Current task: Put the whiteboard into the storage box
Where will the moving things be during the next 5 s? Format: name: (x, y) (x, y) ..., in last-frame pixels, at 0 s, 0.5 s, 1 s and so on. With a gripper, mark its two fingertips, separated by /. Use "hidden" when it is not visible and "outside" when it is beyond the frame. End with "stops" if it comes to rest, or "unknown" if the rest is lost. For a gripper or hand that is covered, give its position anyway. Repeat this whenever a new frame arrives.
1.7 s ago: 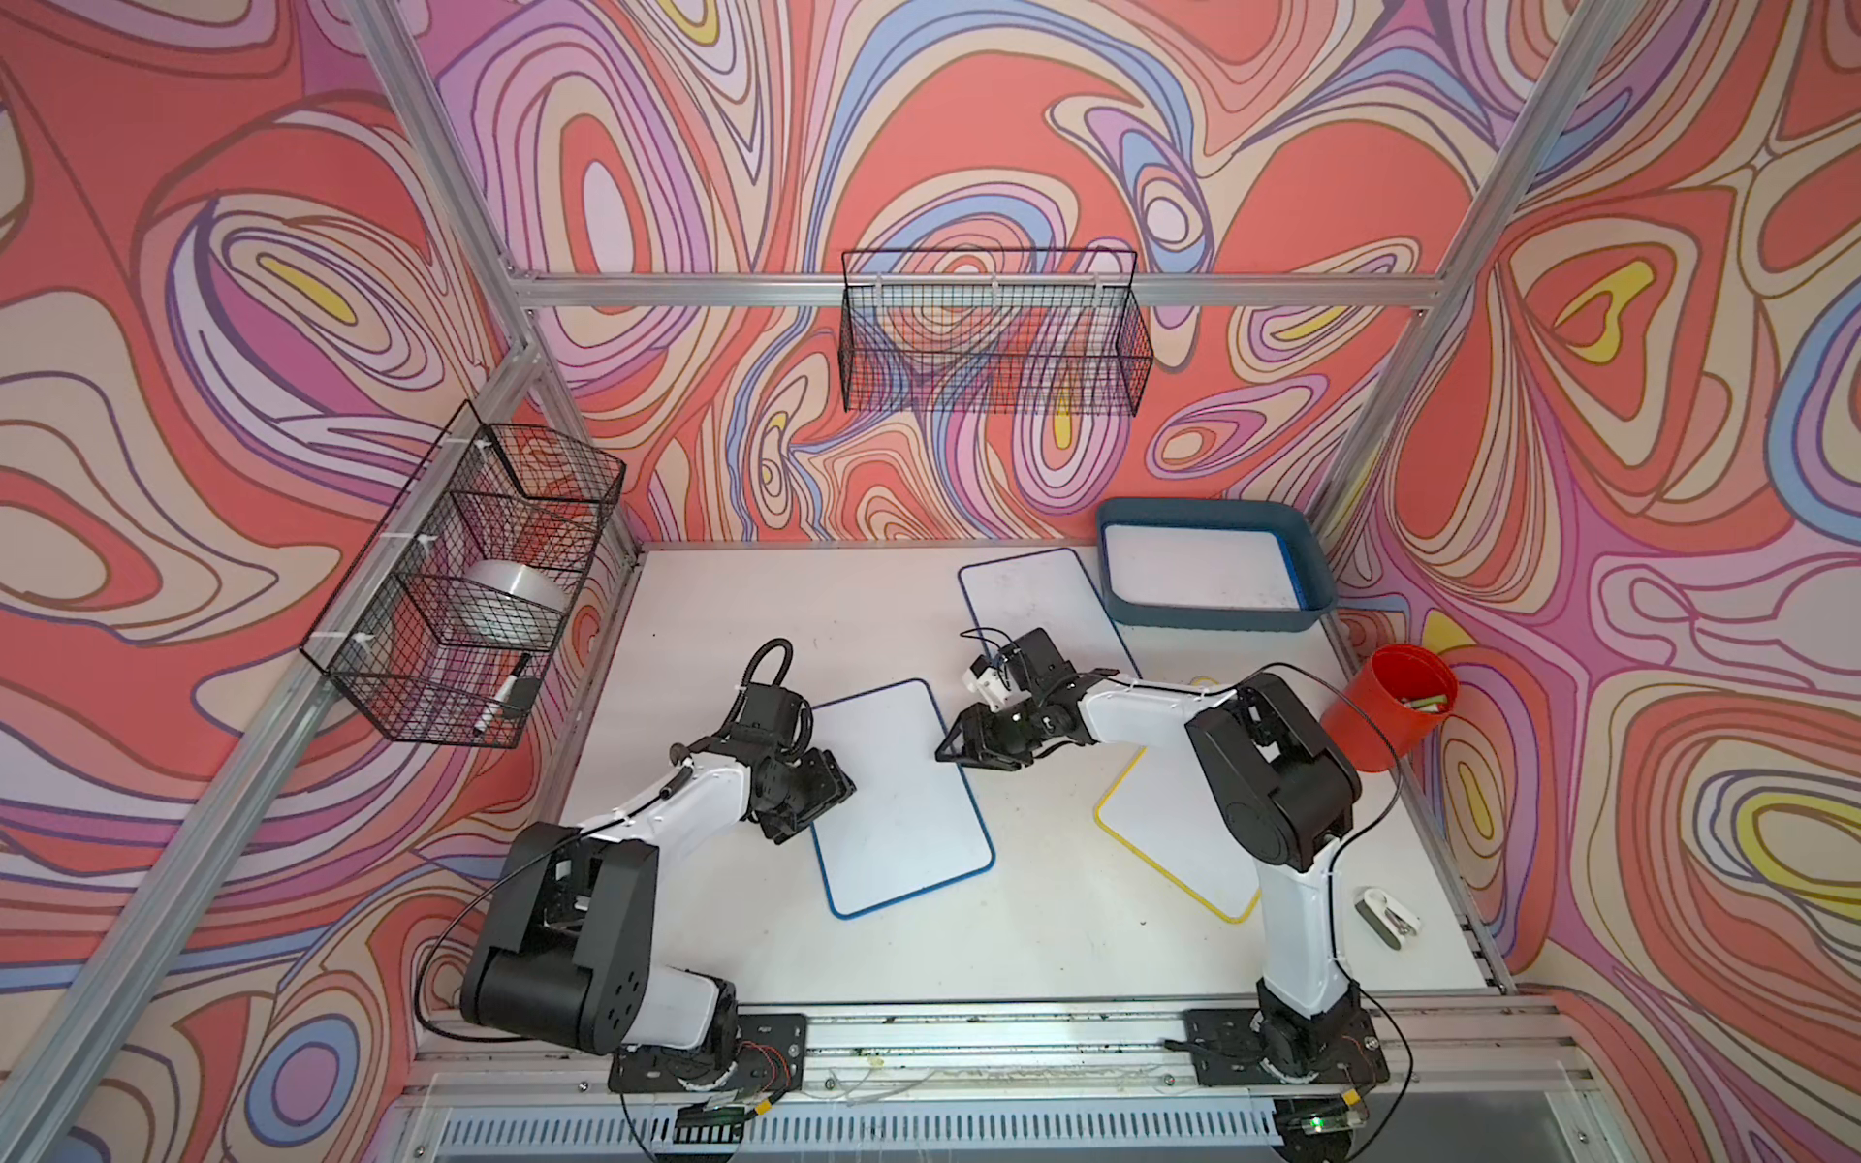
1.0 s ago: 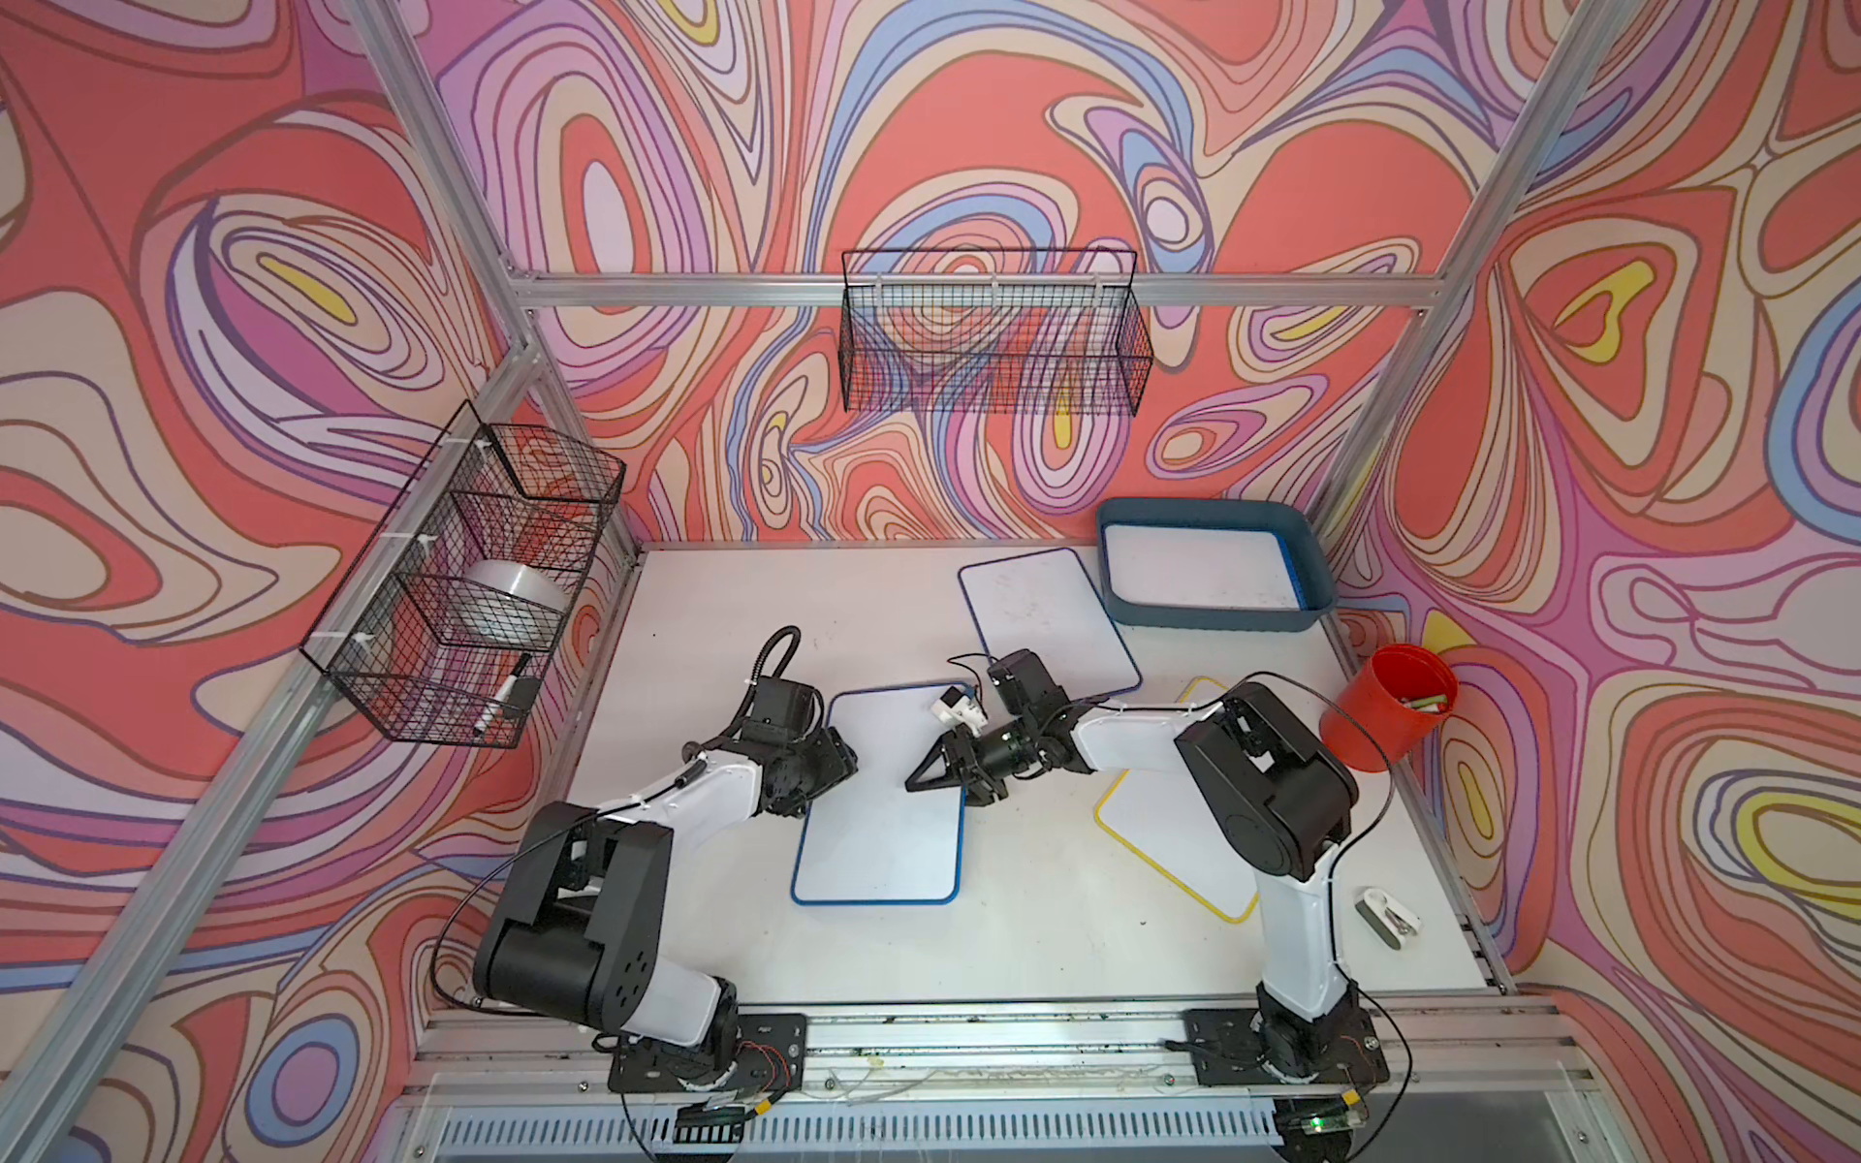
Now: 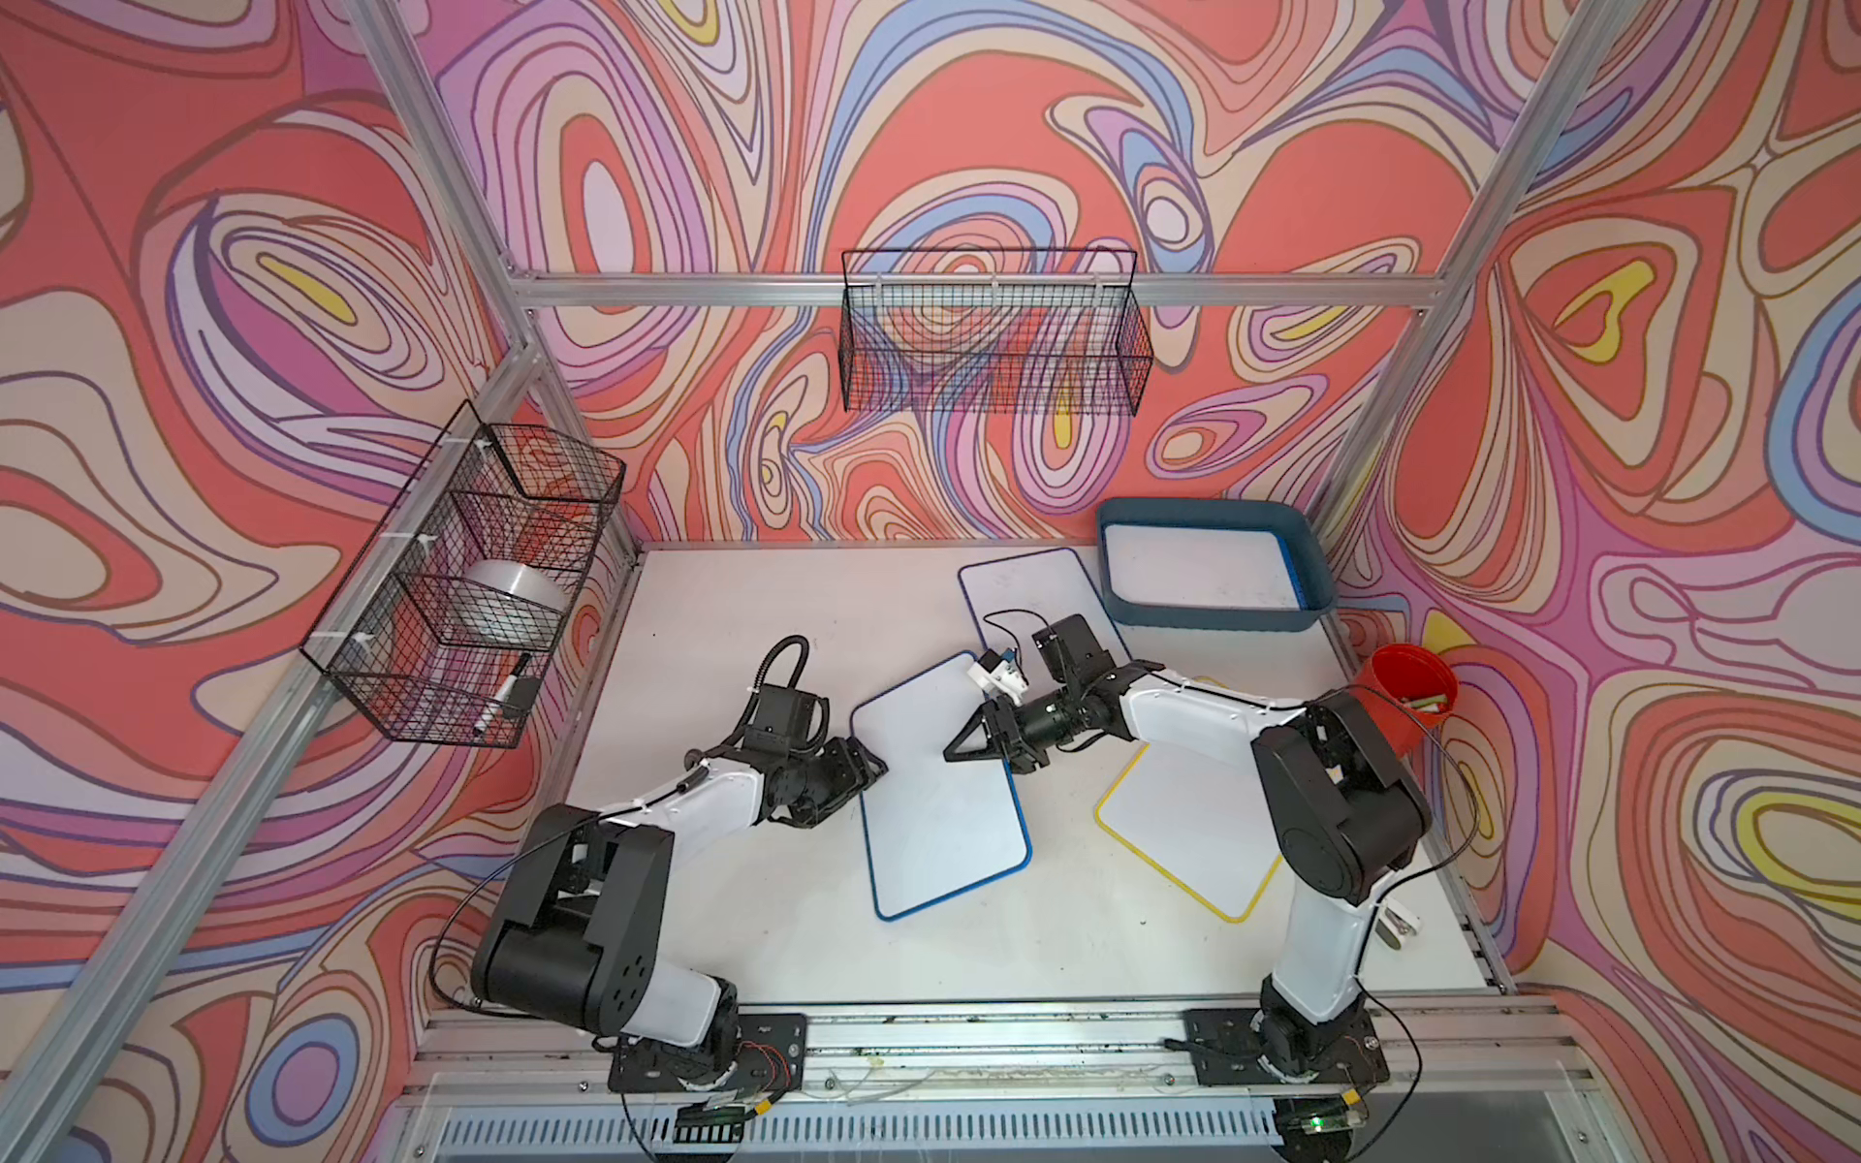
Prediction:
blue-framed whiteboard: (939, 782) (945, 780) (948, 777) (980, 740) (1034, 680) (1088, 620) (1157, 567) (1210, 552) (1236, 555) (1211, 558) (1201, 550)
robot's left gripper: (845, 799)/(880, 773) (846, 798)/(880, 771) (842, 797)/(876, 771) (807, 772)/(847, 748) (761, 764)/(808, 744) stops
robot's right gripper: (947, 755)/(963, 766) (971, 754)/(984, 761) (984, 749)/(989, 752) (998, 731)/(1000, 732) (1011, 689)/(1013, 690) (1115, 611)/(1116, 613) (1196, 574)/(1197, 577) (1234, 567)/(1234, 570) (1264, 571)/(1264, 574) (1241, 561)/(1240, 574) (1215, 532)/(1215, 549)

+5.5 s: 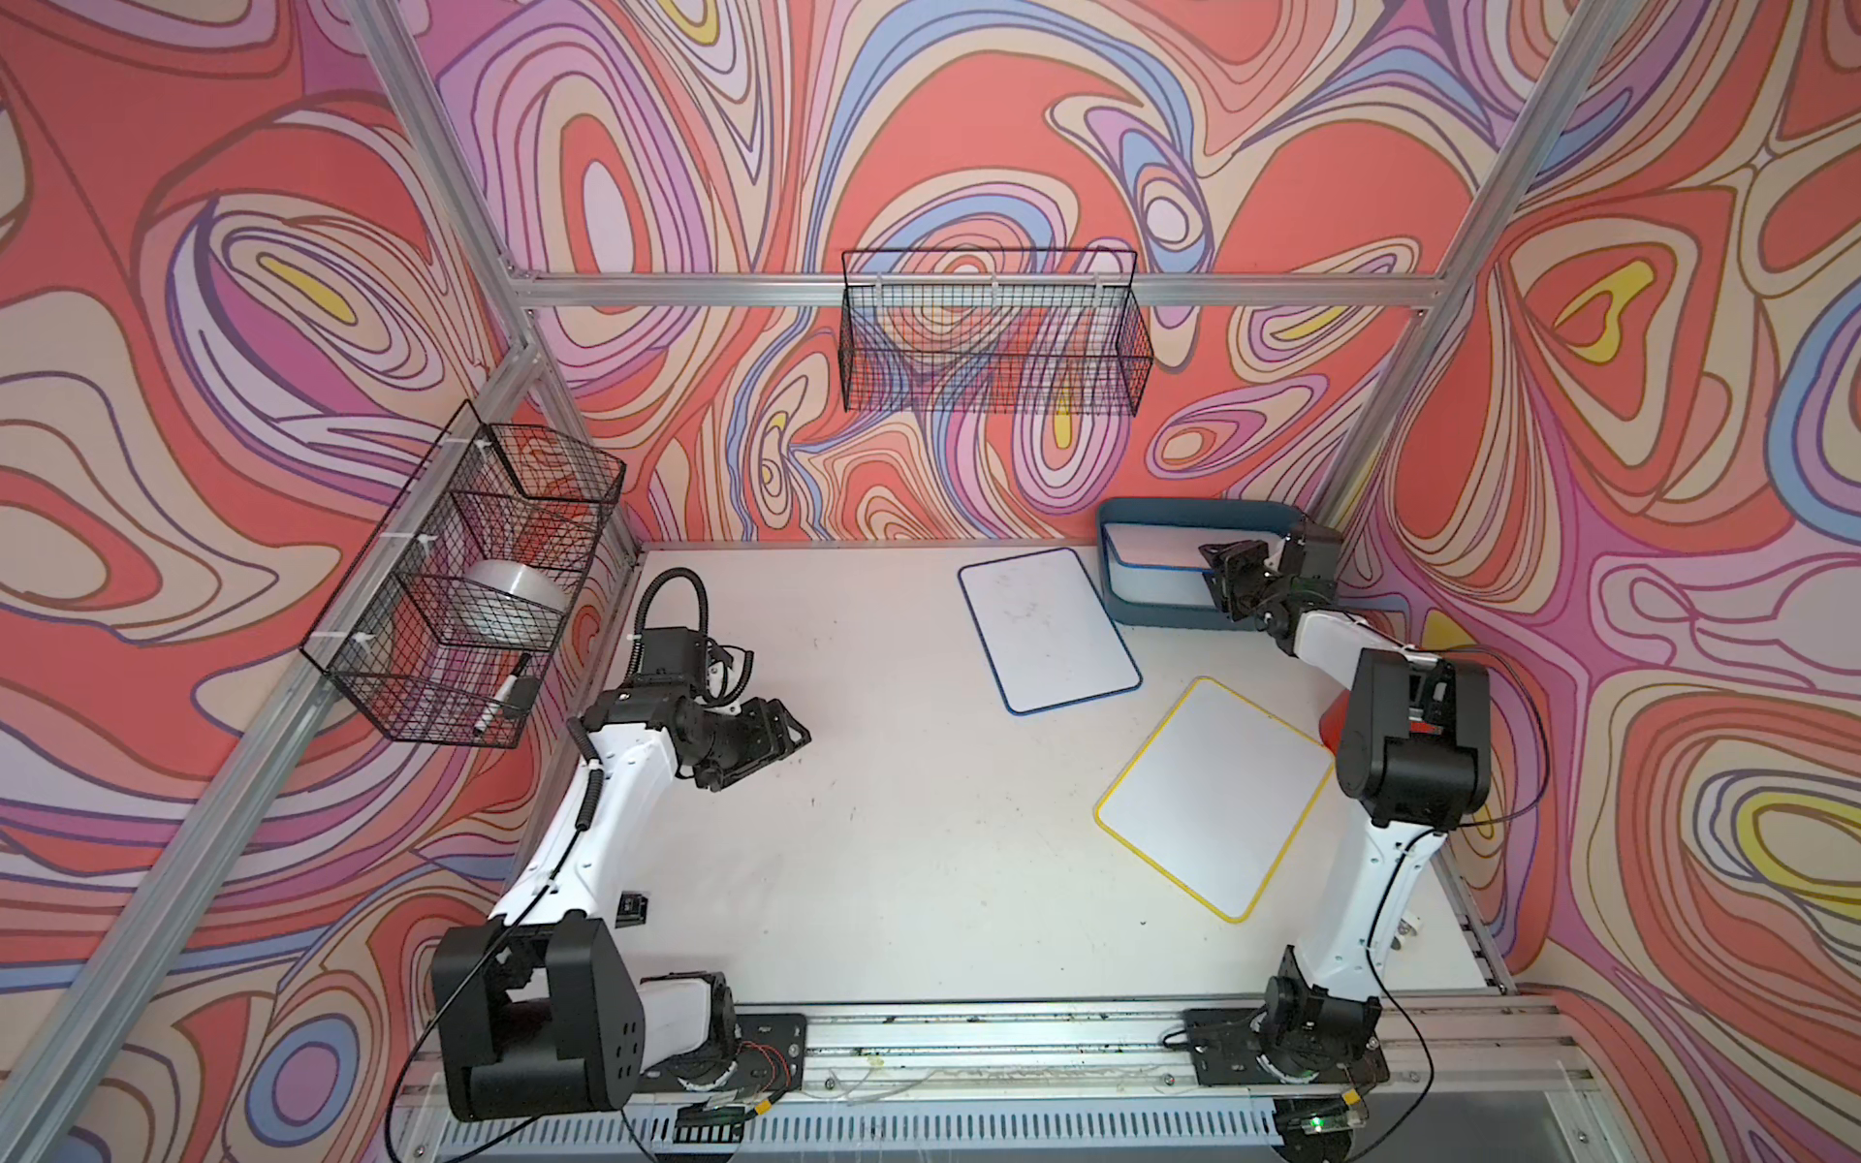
yellow-framed whiteboard: (1213, 794) (1213, 794) (1213, 794) (1213, 794) (1161, 801) (1029, 815) (965, 817) stops
robot's left gripper: (759, 762)/(802, 740) (764, 762)/(805, 738) (768, 762)/(807, 738) (770, 765)/(808, 739) (769, 765)/(808, 739) (768, 764)/(807, 739) (768, 765)/(806, 740) (769, 768)/(807, 742) (770, 772)/(808, 746) (779, 786)/(818, 761) (804, 830)/(846, 806)
robot's right gripper: (1205, 545)/(1208, 569) (1211, 544)/(1217, 568) (1117, 748)/(1141, 764) (1120, 819)/(1146, 833) (1035, 811)/(1061, 820) (860, 779)/(880, 786) (836, 761)/(857, 767) (917, 720)/(940, 725) (1020, 720)/(1045, 727) (1053, 742)/(1079, 746) (1056, 774)/(1082, 778)

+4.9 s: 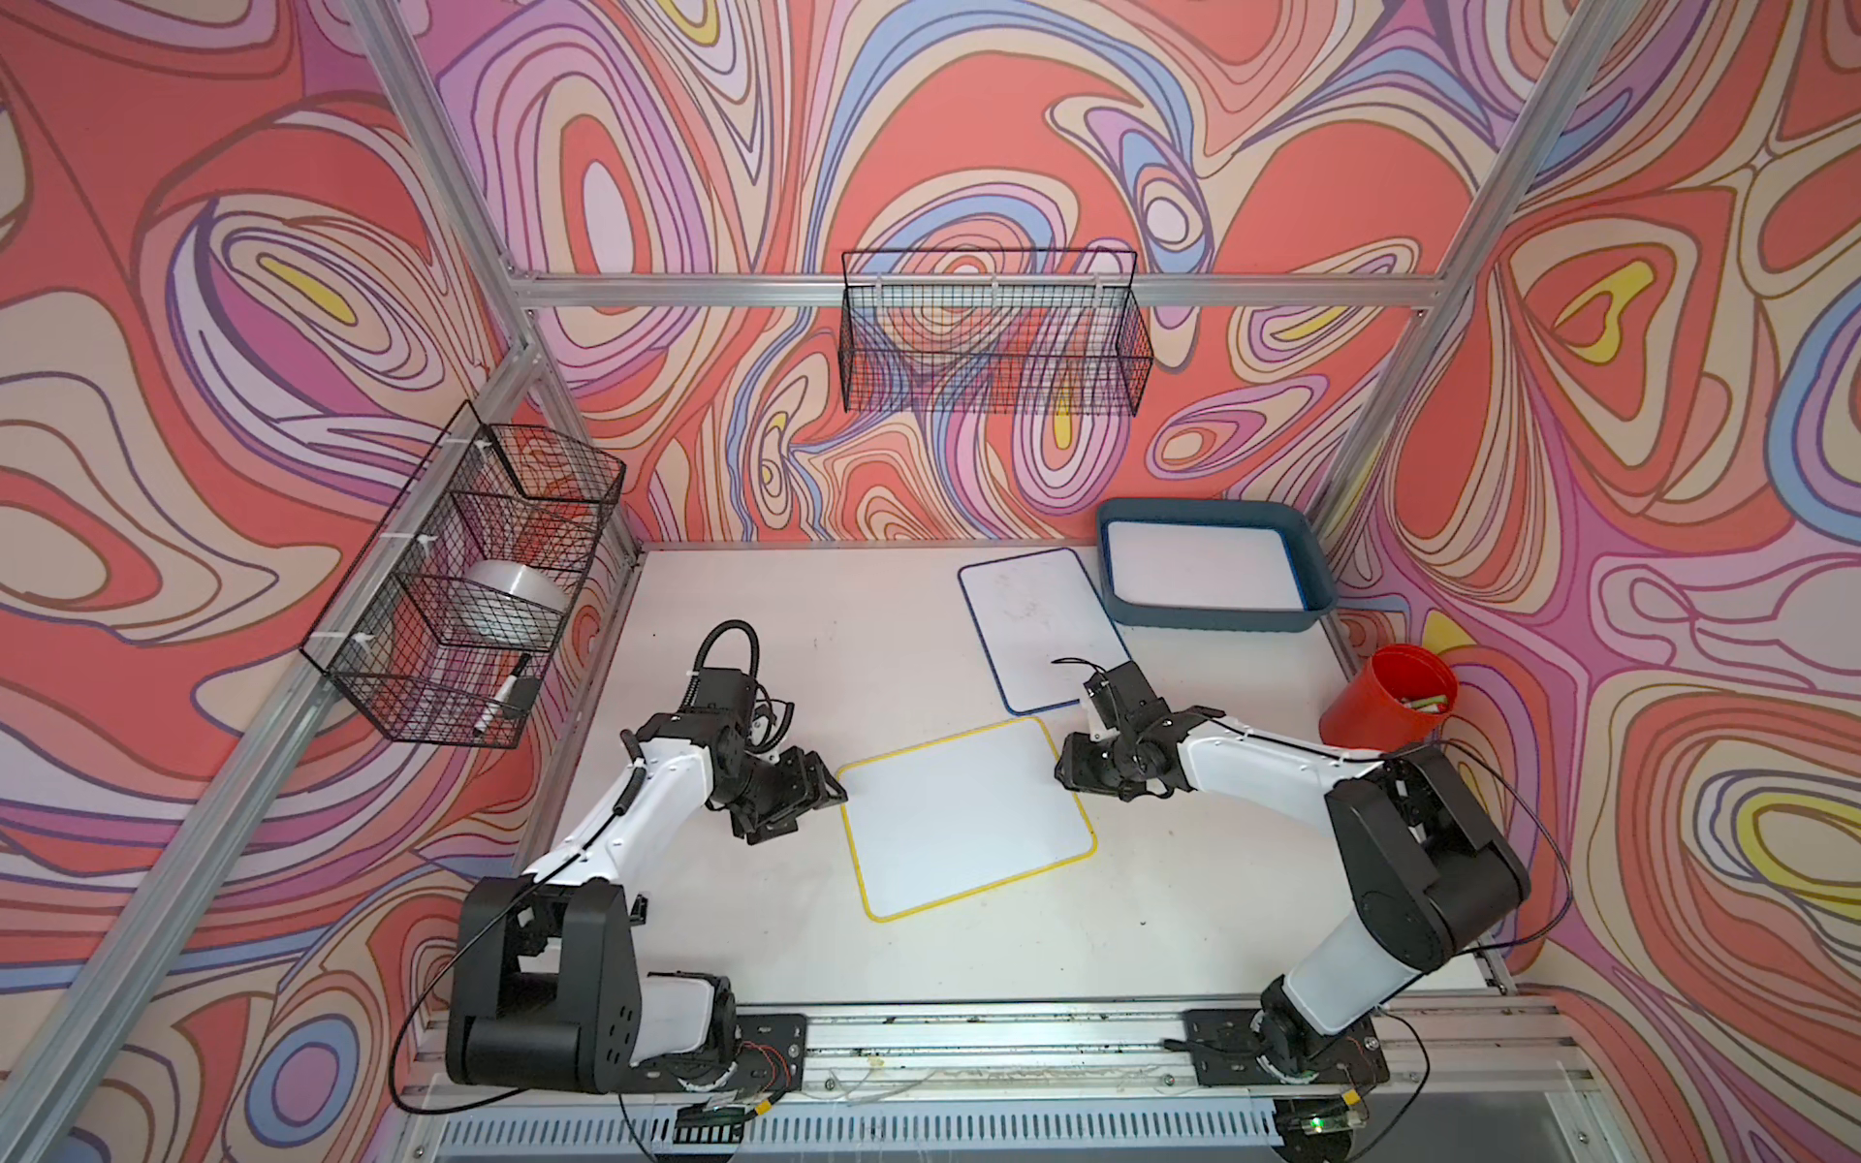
yellow-framed whiteboard: (965, 817) (965, 817) (965, 817) (955, 820) (943, 816) (939, 814) (940, 813) (949, 799) (959, 796) (957, 792) (962, 772)
robot's left gripper: (798, 824)/(839, 799) (816, 860)/(859, 835) (828, 858)/(868, 832) (837, 851)/(876, 824) (827, 853)/(867, 825) (824, 854)/(864, 825) (822, 855)/(862, 826) (833, 840)/(871, 813) (818, 837)/(861, 816) (795, 826)/(840, 805) (805, 816)/(846, 789)
robot's right gripper: (1059, 771)/(1085, 775) (1049, 774)/(1074, 777) (1042, 771)/(1066, 774) (1025, 766)/(1047, 768) (1012, 756)/(1030, 760) (1009, 756)/(1025, 761) (1009, 752)/(1024, 760) (994, 765)/(1003, 776) (1013, 755)/(1021, 765) (1025, 750)/(1026, 752) (1032, 738)/(1033, 739)

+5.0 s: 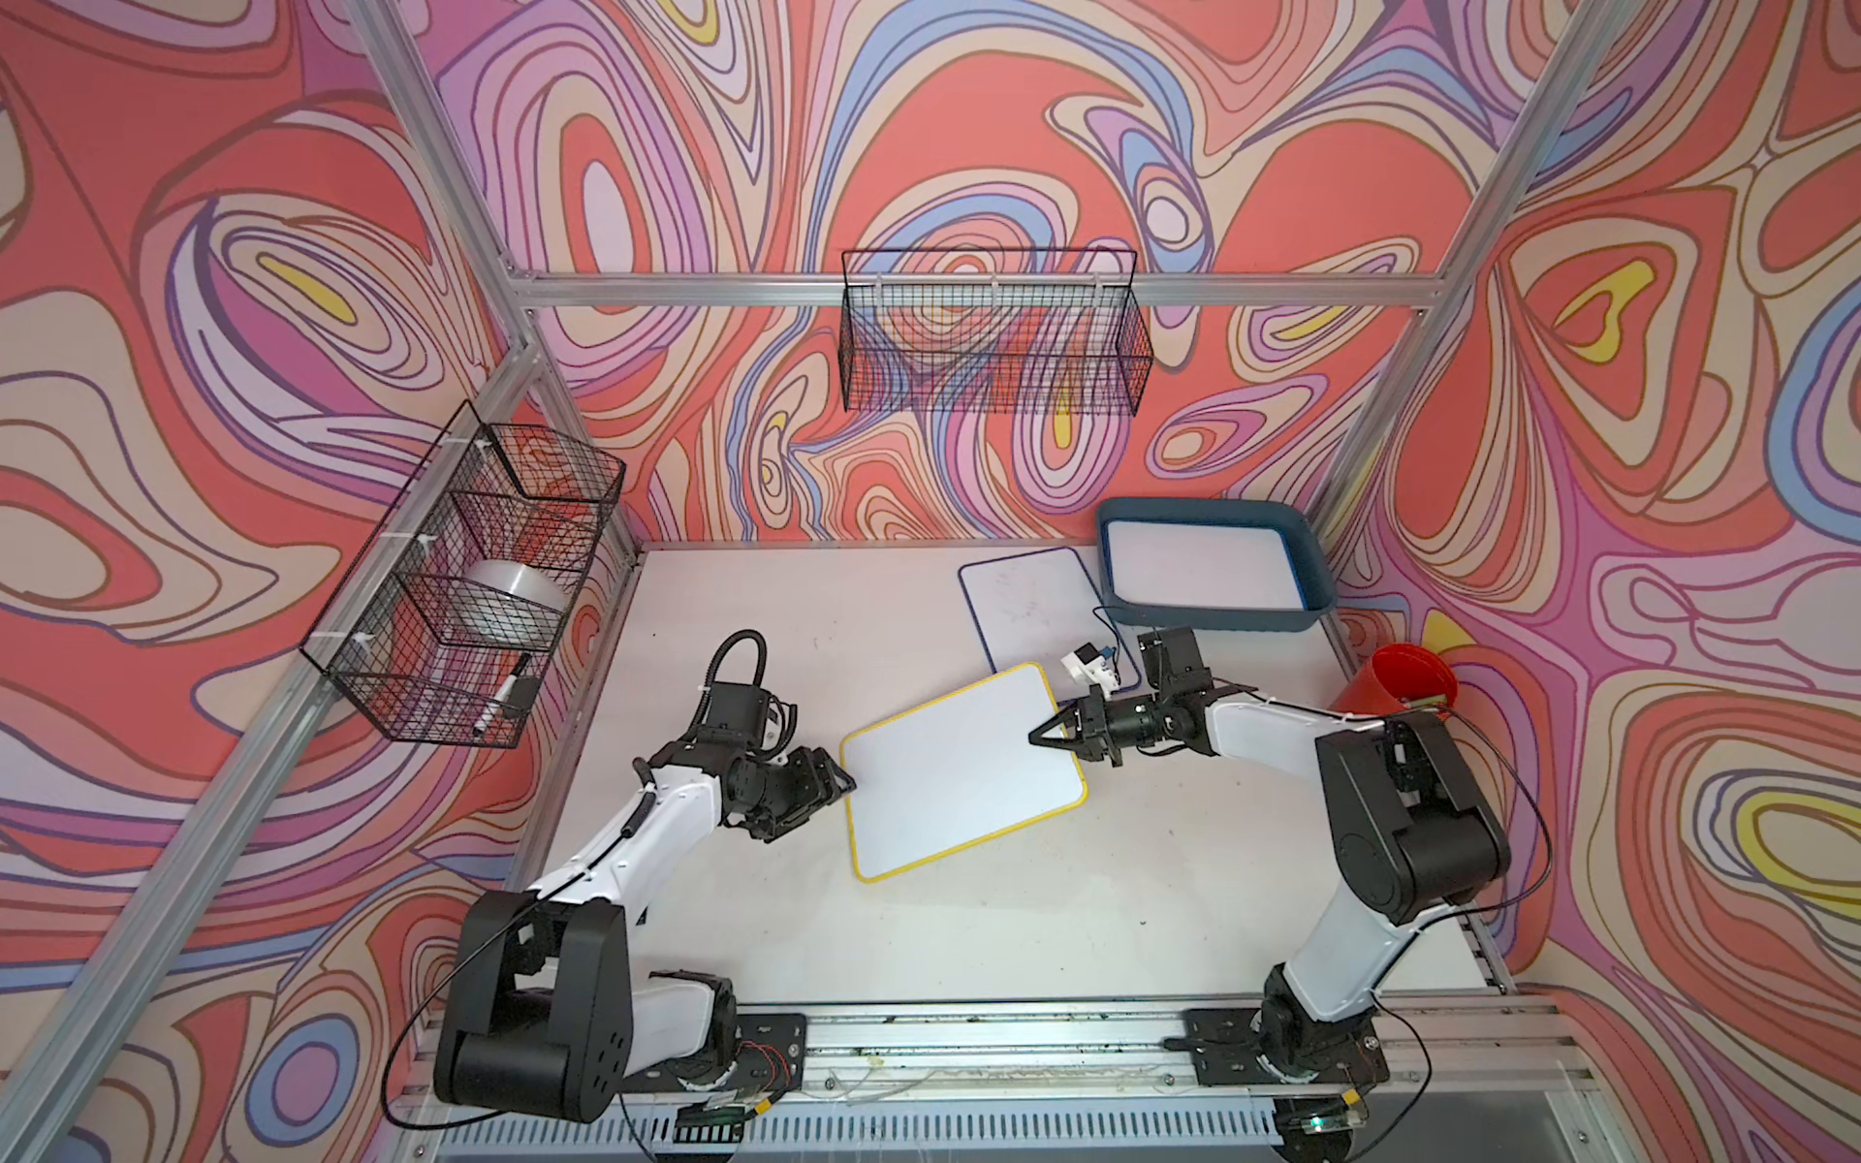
yellow-framed whiteboard: (963, 770) (954, 739) (958, 724) (965, 721) (960, 724) (928, 712) (925, 661) (949, 649) (974, 640) (1003, 627) (1088, 601)
robot's left gripper: (808, 815)/(848, 788) (833, 796)/(862, 765) (859, 743)/(870, 723) (872, 733)/(874, 728) (875, 719)/(875, 718) (854, 721)/(854, 720) (853, 679)/(853, 678) (906, 640)/(906, 639) (920, 649)/(920, 648) (924, 663)/(924, 647) (898, 643)/(906, 622)
robot's right gripper: (1032, 737)/(1032, 738) (1029, 712)/(1029, 713) (1036, 700)/(1036, 701) (1047, 701)/(1047, 703) (1051, 700)/(1049, 712) (1072, 664)/(1082, 675) (1045, 682)/(1052, 696) (1035, 655)/(1038, 668) (1037, 645)/(1037, 650) (1047, 638)/(1047, 642) (1132, 611)/(1132, 614)

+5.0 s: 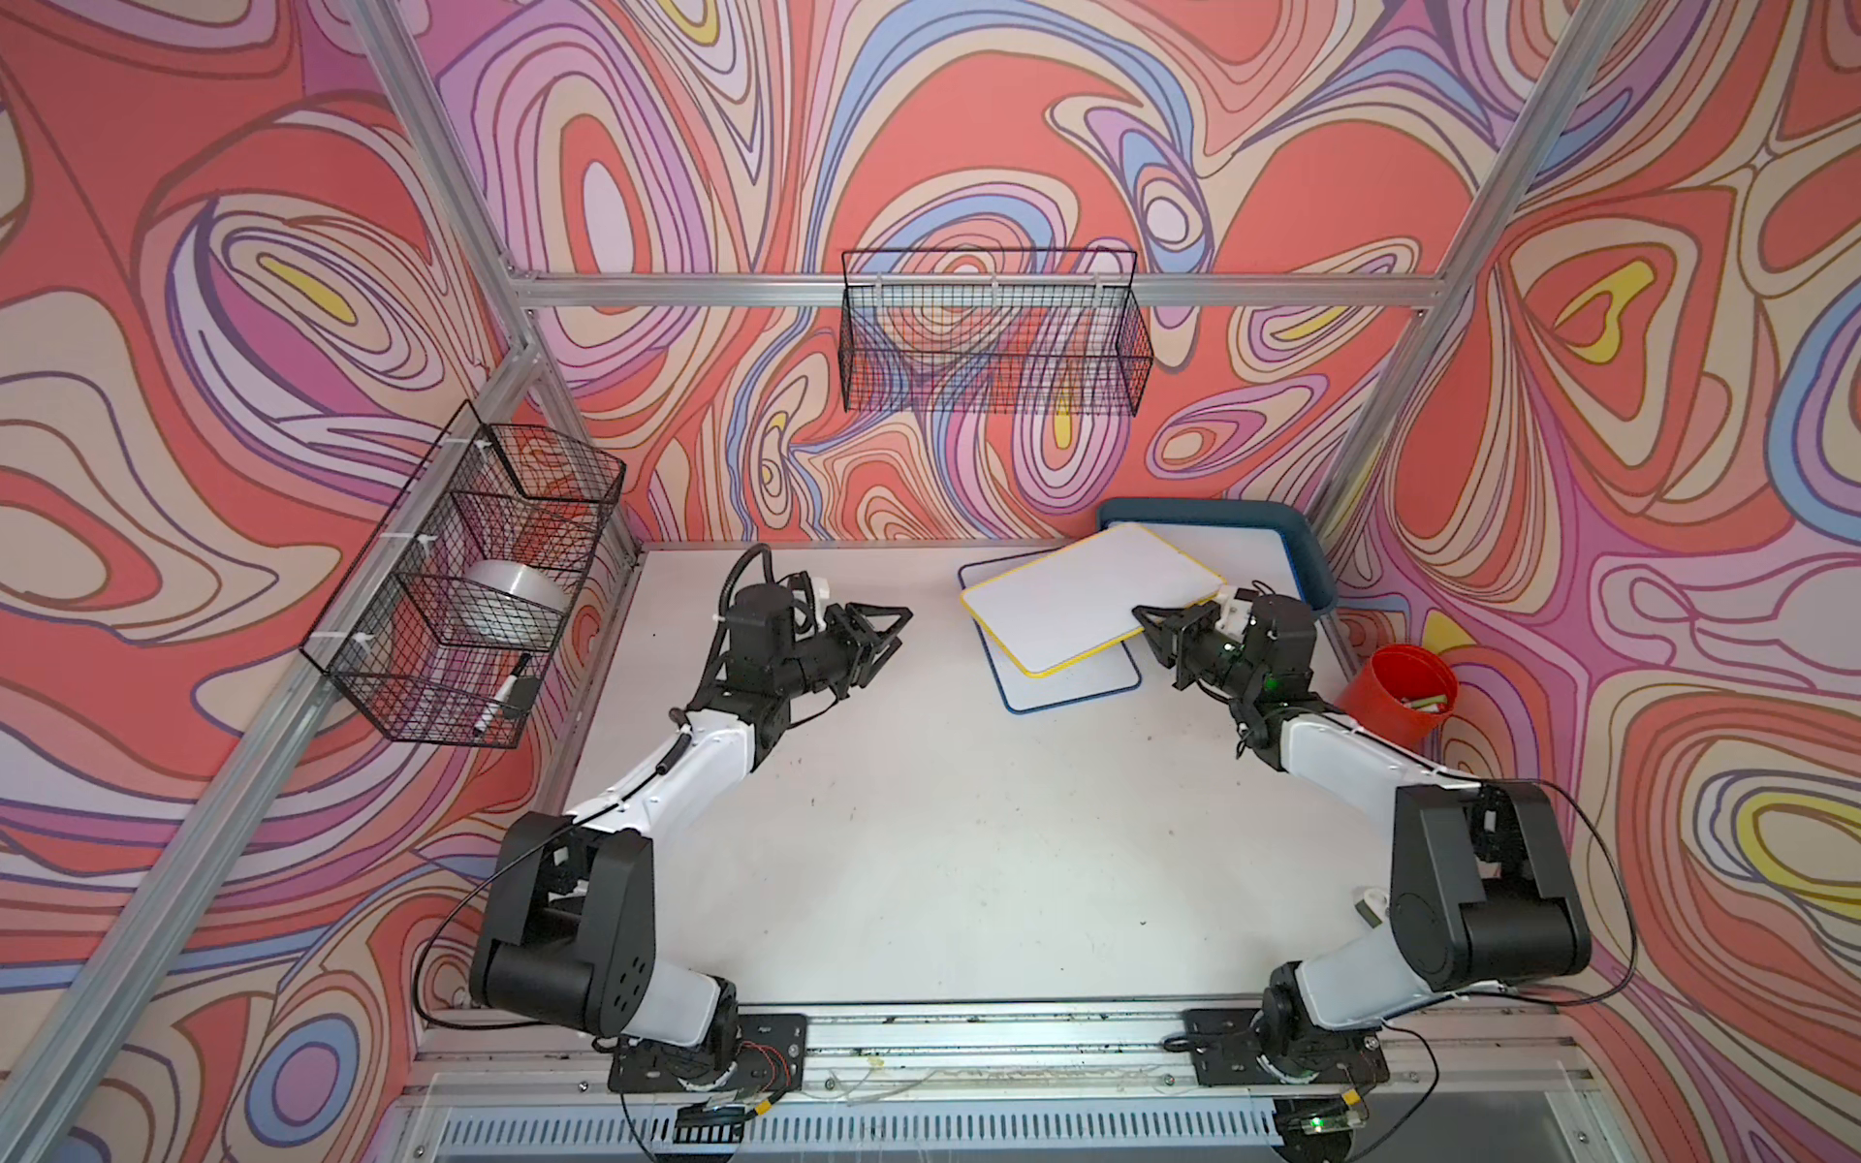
yellow-framed whiteboard: (1093, 599) (1192, 573) (1242, 558) (1220, 556) stops
blue-framed whiteboard: (1047, 628) (1047, 628) (1047, 628) (1047, 628) (1047, 628) (1047, 628) (1047, 628) (1047, 628) (1047, 628) (1035, 648) (1015, 692)
robot's left gripper: (899, 639)/(908, 617) (924, 616)/(938, 596) (930, 619)/(945, 602) (928, 625)/(945, 610) (913, 630)/(930, 615) (914, 624)/(931, 609) (915, 634)/(931, 617) (915, 633)/(931, 616) (916, 632)/(931, 615) (914, 632)/(930, 614) (900, 627)/(915, 609)
robot's right gripper: (1139, 608)/(1139, 610) (1223, 586)/(1223, 589) (1276, 570)/(1275, 573) (1251, 575)/(1250, 578) (1240, 536)/(1240, 558) (1237, 549)/(1243, 574) (1116, 561)/(1134, 577) (1017, 674)/(1039, 682) (1000, 686)/(1022, 692) (970, 727)/(994, 731) (923, 768)/(947, 770)

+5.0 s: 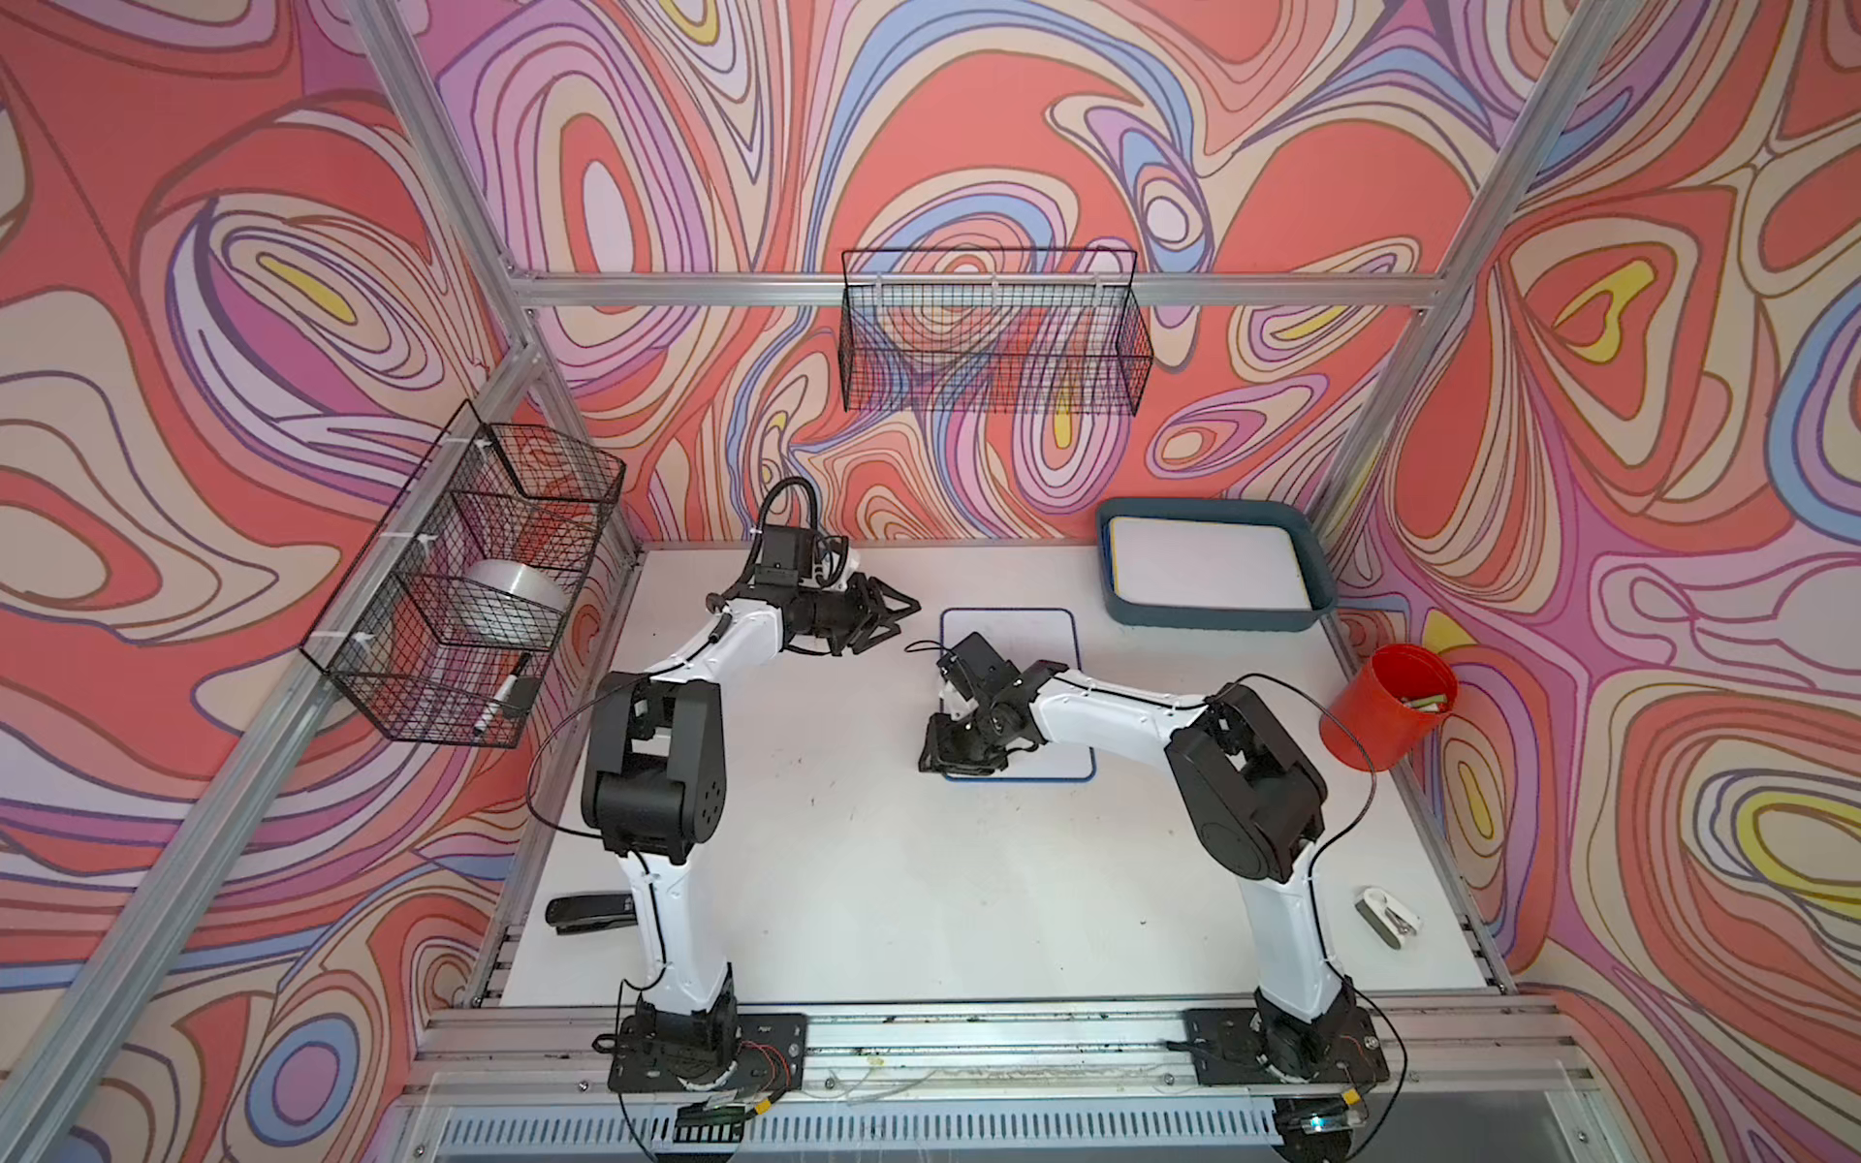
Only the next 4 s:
blue-framed whiteboard: (1015, 692) (983, 736) (979, 741) (976, 747) (974, 750) (974, 750) (969, 750) stops
robot's left gripper: (900, 627)/(915, 609) (880, 624)/(895, 606) (880, 622)/(894, 604) (878, 625)/(893, 606) (876, 626)/(891, 607) (875, 636)/(893, 619) (865, 739)/(888, 723) (876, 782)/(899, 765) (880, 773)/(902, 754)
robot's right gripper: (923, 768)/(947, 770) (894, 826)/(918, 825) (890, 847)/(915, 845) (941, 757)/(967, 758) (1043, 710)/(1068, 718) (1038, 727)/(1060, 736) (1020, 717)/(1040, 727) (1008, 716)/(1026, 727) (1004, 709)/(1020, 722)

